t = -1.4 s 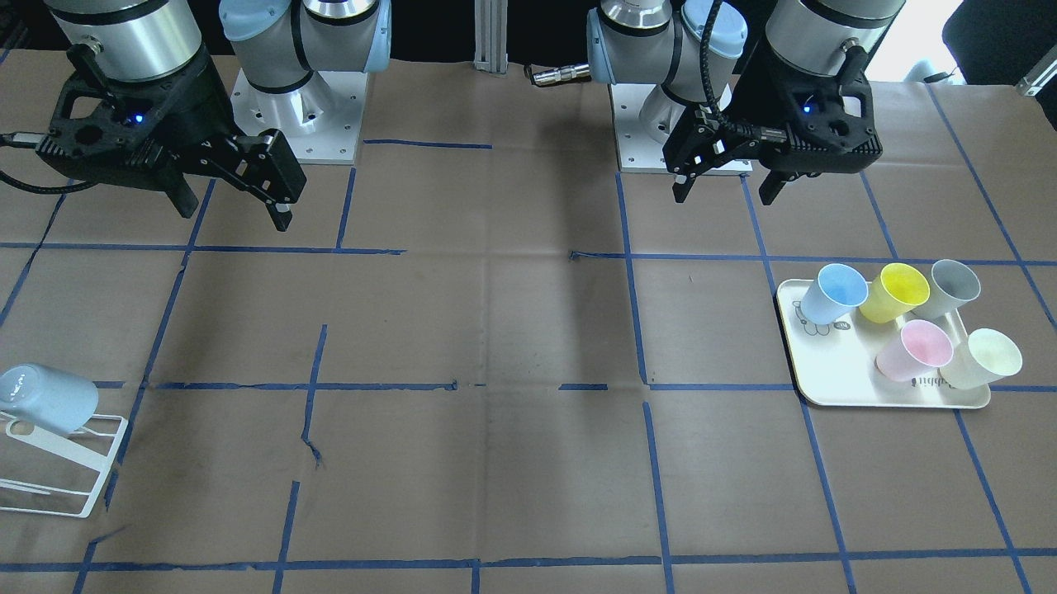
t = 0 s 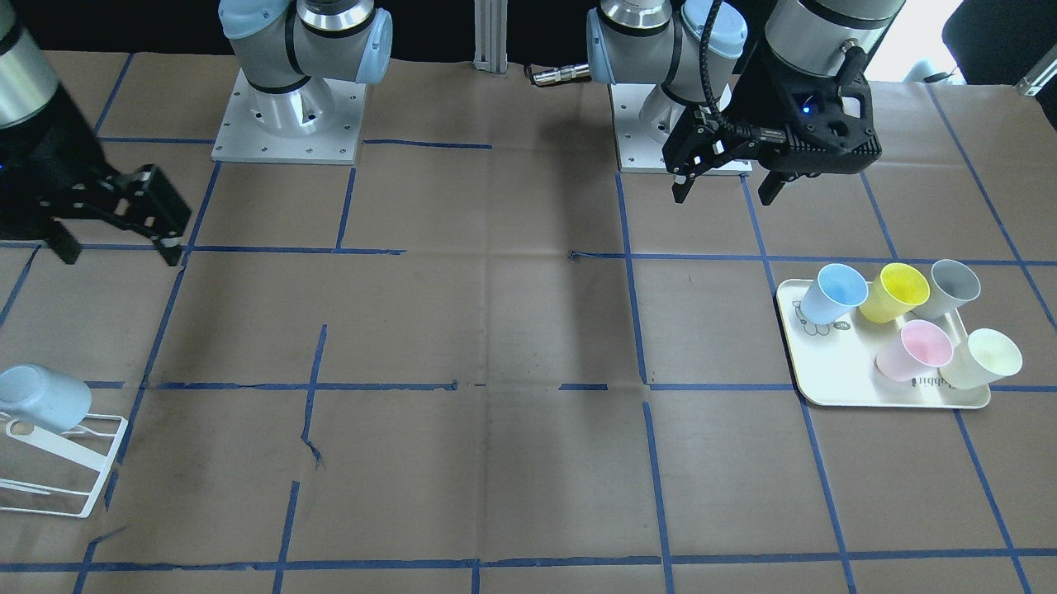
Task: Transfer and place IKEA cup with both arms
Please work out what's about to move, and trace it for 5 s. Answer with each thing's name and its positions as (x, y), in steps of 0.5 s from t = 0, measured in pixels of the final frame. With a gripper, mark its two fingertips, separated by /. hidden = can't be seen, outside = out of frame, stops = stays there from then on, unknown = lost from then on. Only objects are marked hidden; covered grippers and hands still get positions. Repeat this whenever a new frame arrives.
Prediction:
light blue cup: (43, 398) (43, 398) (43, 398) (43, 398) (45, 399) (44, 399) (41, 398) (38, 398) (53, 378) (87, 338) (121, 297)
robot's right gripper: (173, 259)/(80, 256) (6, 353)/outside (29, 373)/outside (56, 373)/outside (66, 378)/outside (58, 398)/outside (52, 401)/outside (51, 399)/outside (35, 397)/outside (12, 362)/outside (61, 297)/(6, 306)

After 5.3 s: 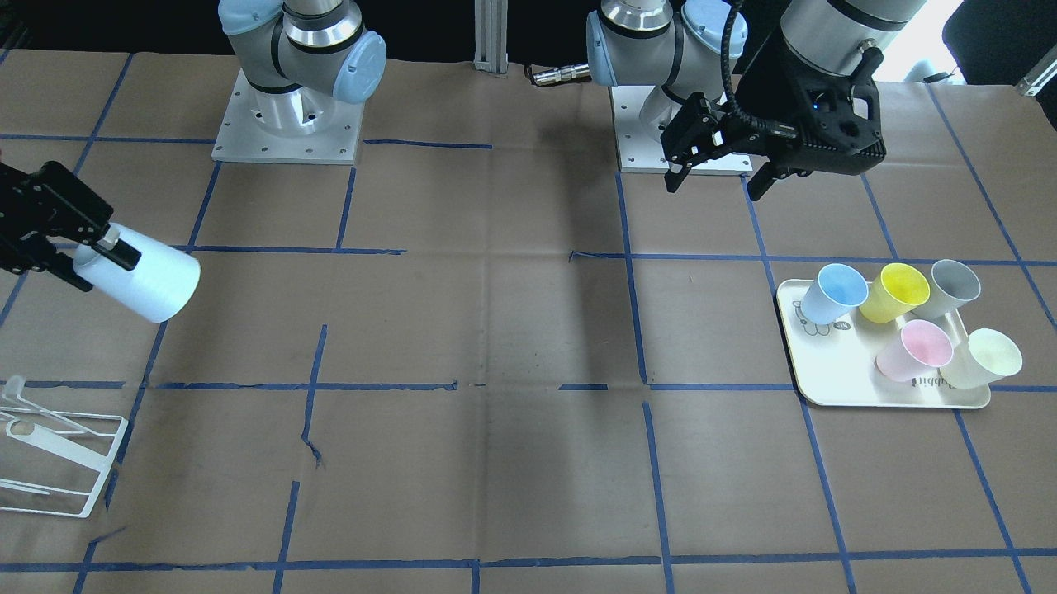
light blue cup: (140, 274) (245, 227) (324, 197) (389, 177) (454, 157) (482, 148) stops
robot's left gripper: (747, 196)/(673, 187) (757, 189)/(691, 174) (749, 179)/(697, 151) (760, 168)/(729, 121) (733, 149)/(732, 90) (756, 164)/(771, 108) (694, 187)/(712, 131) (647, 204)/(663, 151) (635, 207)/(653, 150) (583, 188)/(595, 123) (539, 164)/(544, 90)
robot's right gripper: (135, 263)/(96, 281) (218, 210)/(208, 244) (357, 167)/(356, 212) (445, 138)/(445, 185) (458, 135)/(458, 182) stops

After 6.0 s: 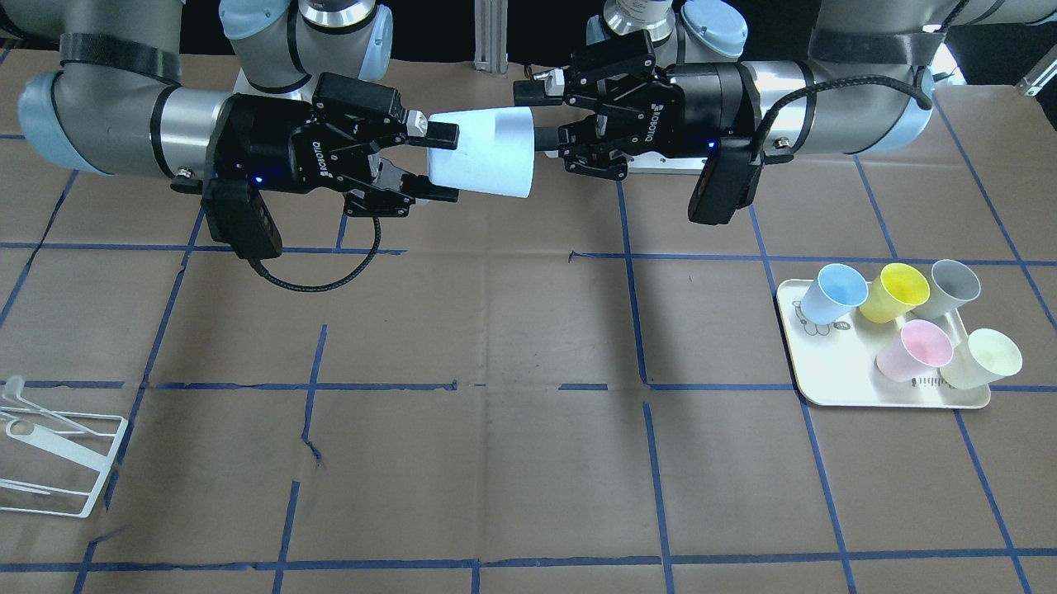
light blue cup: (482, 152) (482, 146) (482, 141) (484, 142) (489, 145) (504, 152) (527, 163) (590, 196) (653, 230) (720, 264) (790, 299)
robot's left gripper: (512, 136)/(512, 92) (504, 129)/(504, 86) (494, 111)/(494, 98) (497, 110)/(497, 108) (498, 111)/(498, 109) (506, 106)/(505, 104) (533, 129)/(532, 127) (570, 153)/(570, 151) (620, 201)/(618, 200) (711, 254)/(709, 254) (780, 304)/(778, 304)
robot's right gripper: (458, 140)/(460, 186) (458, 140)/(460, 186) (459, 140)/(460, 186) (461, 143)/(462, 182) (444, 121)/(447, 191) (343, 146)/(351, 217) (240, 155)/(223, 215) (220, 225)/(162, 238) (276, 245)/(193, 237) (283, 247)/(196, 238) (292, 243)/(206, 236)

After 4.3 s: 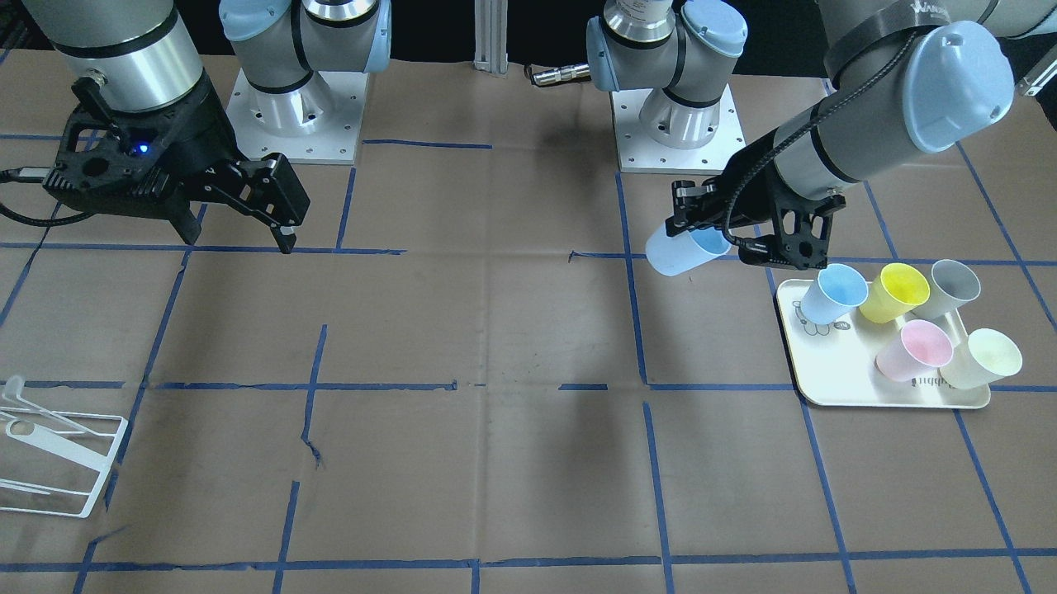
light blue cup: (687, 248) (757, 283) (827, 318) (847, 347) (852, 359) stops
robot's left gripper: (667, 228)/(666, 228) (751, 285)/(749, 286) (804, 319)/(803, 320) (836, 345)/(834, 345) (836, 355)/(834, 355) (835, 357)/(831, 358) (861, 357)/(821, 362) (862, 340)/(798, 344) (793, 294)/(722, 295) (760, 244)/(685, 242) (732, 260)/(654, 257)

